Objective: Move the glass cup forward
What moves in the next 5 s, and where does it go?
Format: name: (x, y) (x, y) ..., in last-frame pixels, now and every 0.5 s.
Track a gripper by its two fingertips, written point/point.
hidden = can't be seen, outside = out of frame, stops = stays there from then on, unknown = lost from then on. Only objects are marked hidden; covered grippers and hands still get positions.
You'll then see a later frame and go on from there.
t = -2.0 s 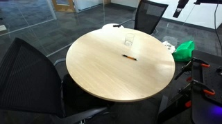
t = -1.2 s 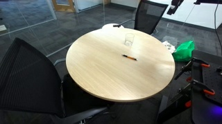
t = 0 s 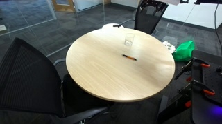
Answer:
gripper: (152, 15)/(141, 12) (151, 16)/(140, 13) (150, 24)/(139, 20) (146, 29)/(136, 25) (143, 32)/(134, 29) (141, 35)/(132, 32) (142, 34)/(132, 32) (141, 35)/(132, 33) (140, 37)/(131, 35) (140, 39)/(131, 38) (138, 42)/(131, 41)

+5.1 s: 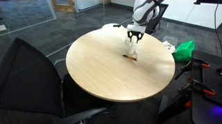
clear glass cup: (129, 40) (130, 40) (130, 40) (130, 40) (133, 41) (138, 42) (144, 43) (147, 44) (150, 45) (152, 46) (152, 46)
gripper: (137, 42)/(131, 41) (133, 41)/(133, 41) (134, 41)/(133, 41) (134, 41)/(134, 41) (138, 42)/(137, 42) (143, 44)/(142, 43) (149, 44)/(149, 44) (153, 46)/(152, 45) (155, 47)/(155, 47) (157, 47)/(156, 46) (158, 47)/(157, 47)

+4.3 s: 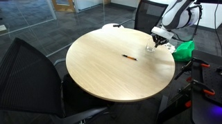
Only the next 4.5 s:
gripper: (157, 47)/(156, 46) (158, 47)/(157, 46) (158, 47)/(158, 47) (159, 48)/(157, 47) (161, 47)/(155, 44) (167, 44)/(157, 40) (170, 38)/(160, 34) (169, 27)/(158, 24) (163, 17)/(150, 16) (157, 16)/(144, 16)

